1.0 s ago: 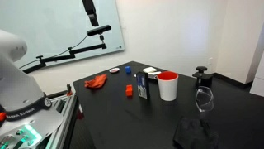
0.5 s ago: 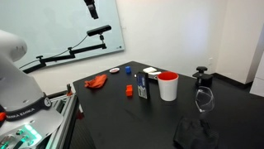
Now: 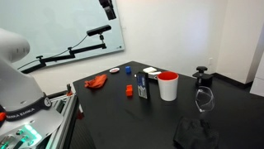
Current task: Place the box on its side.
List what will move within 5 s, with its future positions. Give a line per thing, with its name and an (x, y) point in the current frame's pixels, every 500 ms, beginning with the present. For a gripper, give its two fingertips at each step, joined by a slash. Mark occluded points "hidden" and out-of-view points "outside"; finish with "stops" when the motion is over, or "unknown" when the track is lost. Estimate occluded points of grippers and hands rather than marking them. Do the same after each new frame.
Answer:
black box with blue and white label: (143, 85) (143, 85) (143, 85) (143, 85) (143, 85) (143, 85) (144, 86) (148, 87) (150, 88) (154, 86) (156, 89)
gripper: (113, 19)/(115, 19) (135, 38)/(140, 33) (138, 50)/(144, 45) (140, 66)/(145, 59) (139, 72)/(144, 65) (140, 81)/(144, 75) (144, 82)/(145, 79) (148, 81)/(149, 80) (148, 82)/(150, 80) (150, 80)/(154, 78) (151, 84)/(155, 81)

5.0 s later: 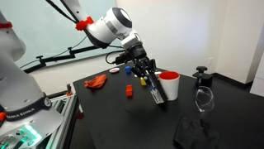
black box with blue and white label: (156, 89) (155, 94) (156, 97) stops
gripper: (151, 84)/(155, 81) (151, 86)/(156, 84) (148, 87)/(158, 82) (143, 84)/(156, 78) (131, 78)/(140, 71) (136, 74)/(139, 68) (133, 71)/(133, 66) (125, 79)/(123, 75) (126, 69)/(121, 66) (122, 66)/(118, 62) (123, 66)/(119, 63)

